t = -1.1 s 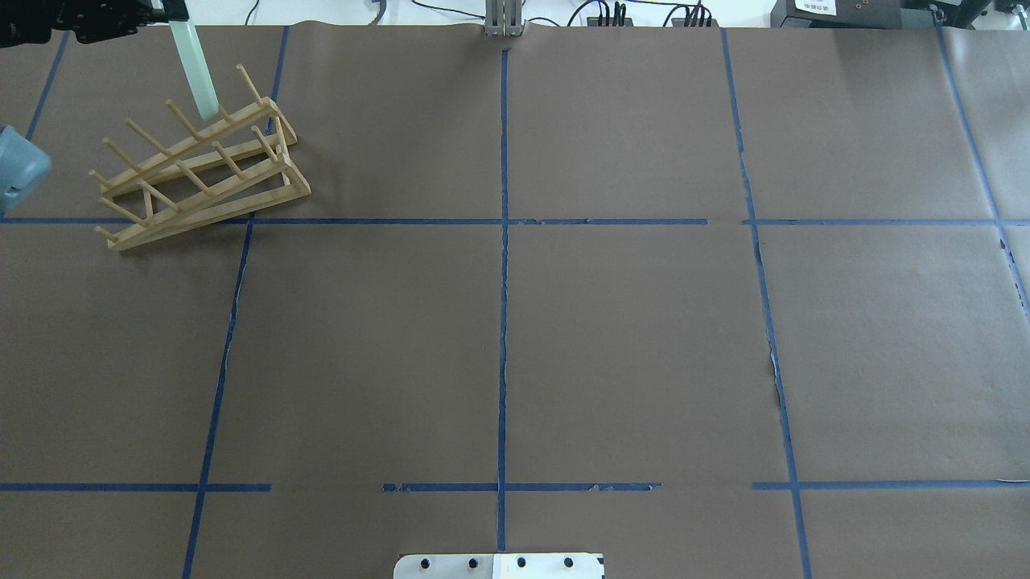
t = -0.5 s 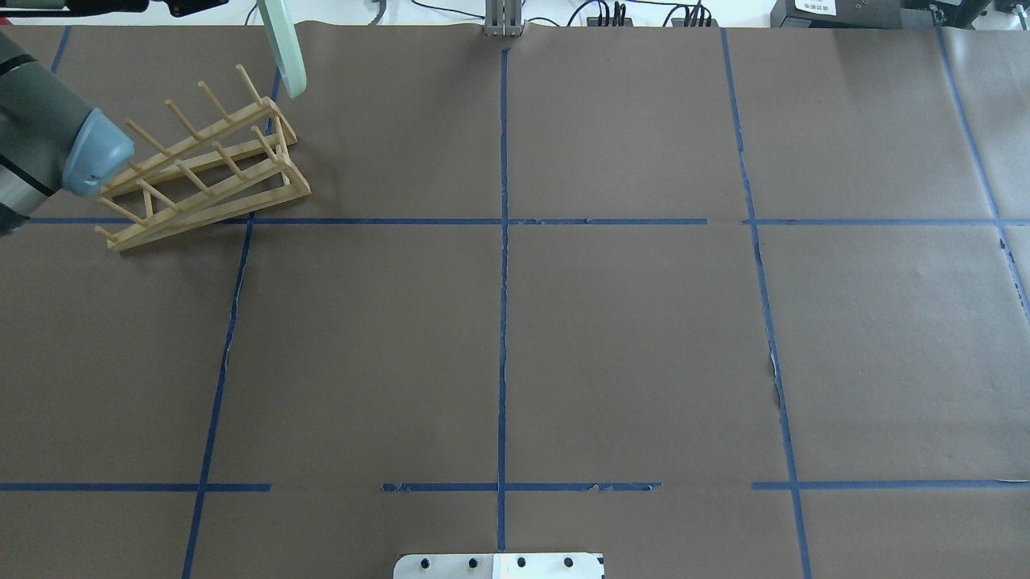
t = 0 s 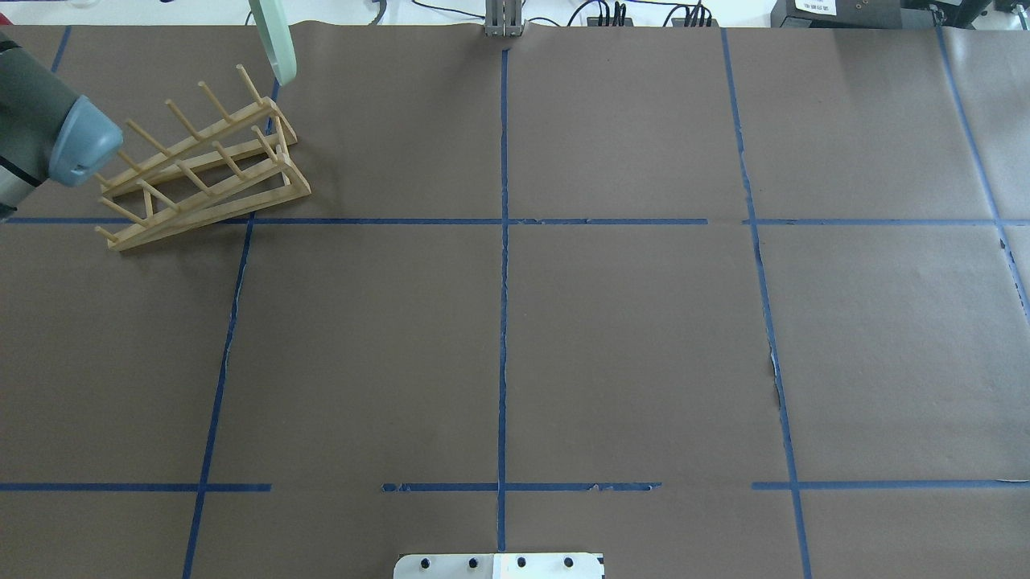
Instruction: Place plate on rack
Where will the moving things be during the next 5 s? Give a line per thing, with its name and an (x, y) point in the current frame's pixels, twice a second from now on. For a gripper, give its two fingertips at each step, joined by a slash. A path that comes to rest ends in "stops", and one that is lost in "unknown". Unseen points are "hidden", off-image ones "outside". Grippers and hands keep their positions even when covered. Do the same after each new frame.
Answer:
pale green plate: (269, 18) (224, 22) (215, 32) (213, 50) (222, 66) (228, 79) (229, 86) (233, 90) (238, 100) stops
robot's left gripper: outside outside outside (212, 6)/(212, 4) (236, 38)/(237, 37) (234, 49)/(235, 48) (237, 55)/(238, 54) (238, 59)/(240, 57) (235, 64)/(244, 53) (209, 60)/(237, 23) (131, 41)/(157, 3)

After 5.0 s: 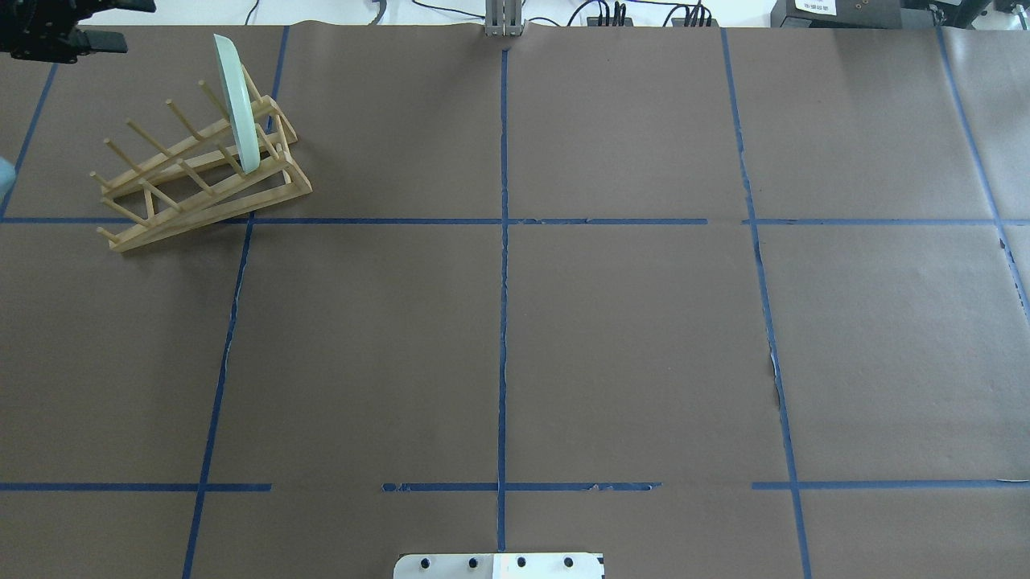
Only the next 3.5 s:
robot's left gripper: (127, 43)/(153, 6) outside/(38, 113) outside outside outside outside outside outside

